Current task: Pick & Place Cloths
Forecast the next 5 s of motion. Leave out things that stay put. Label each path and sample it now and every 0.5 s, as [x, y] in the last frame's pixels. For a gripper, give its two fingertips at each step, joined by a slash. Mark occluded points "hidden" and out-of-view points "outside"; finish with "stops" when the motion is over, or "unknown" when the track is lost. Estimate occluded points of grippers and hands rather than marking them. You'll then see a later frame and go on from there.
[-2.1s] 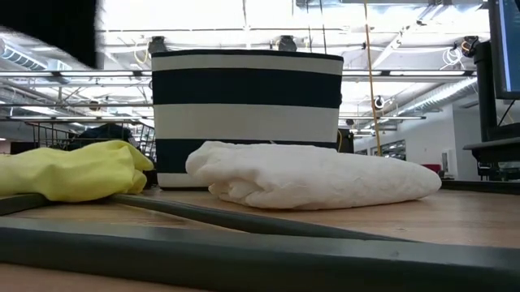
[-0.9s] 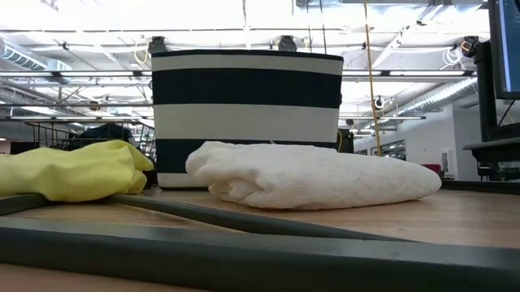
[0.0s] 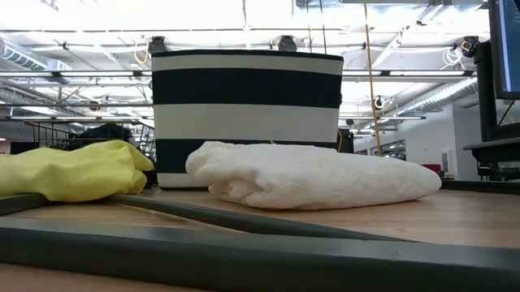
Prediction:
dark grey cloth: hidden hidden hidden hidden hidden hidden hidden hidden hidden [500, 85] [334, 27]
robot's right gripper: outside outside outside outside [383, 30]/[373, 53] outside outside outside outside outside outside

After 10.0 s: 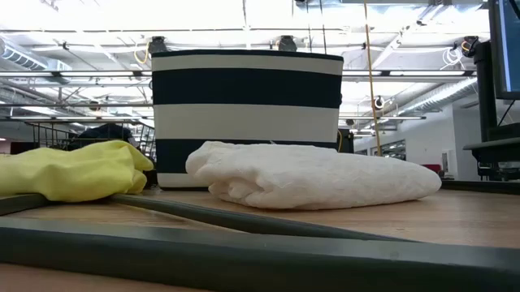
robot's right gripper: outside outside outside [327, 26]/[327, 26] [313, 44]/[309, 46] [319, 54]/[291, 62] [345, 120]/[308, 116] [330, 130]/[300, 125] [328, 188]/[295, 174] [349, 217]/[324, 208] [366, 223]/[364, 223]

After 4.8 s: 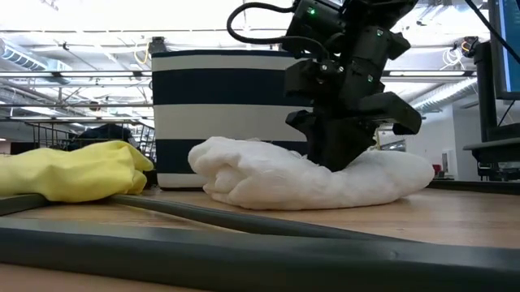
white folded cloth: [307, 176] [323, 175] [386, 159] [378, 115] [435, 12] hidden hidden [269, 18] [263, 38] [258, 53] hidden
robot's right gripper: [363, 223]/[354, 220] [371, 219]/[370, 219] [380, 122]/[378, 123] [365, 33]/[363, 35] outside outside outside outside [267, 14]/[267, 14] [262, 29]/[262, 29] [255, 71]/[255, 71]

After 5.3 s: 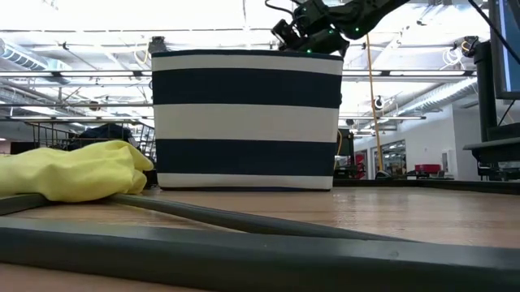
robot's right gripper: [251, 78]/[251, 78] [258, 94]/[258, 94] [258, 95]/[258, 95] [261, 100]/[261, 101] [253, 123]/[253, 124] [249, 120]/[252, 124] [241, 119]/[249, 124] [239, 112]/[247, 119] [239, 112]/[247, 119] [236, 109]/[244, 116] [235, 108]/[243, 115]

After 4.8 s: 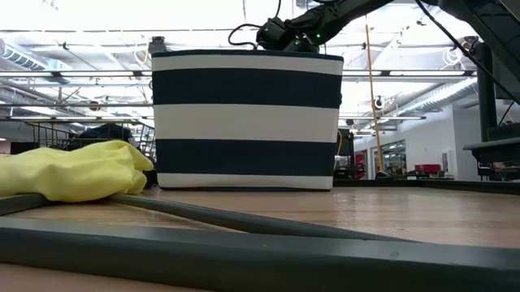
robot's left gripper: outside outside outside outside outside [41, 13]/outside [50, 86]/[52, 80] [59, 134]/[62, 134] [55, 150]/[56, 152] [68, 152]/[71, 155] [53, 192]/[54, 195]
robot's right gripper: [236, 109]/[244, 116] [233, 93]/[241, 100] [233, 55]/[241, 66] [231, 53]/[239, 63] [231, 53]/[239, 63] [234, 47]/[241, 58] outside outside outside outside outside

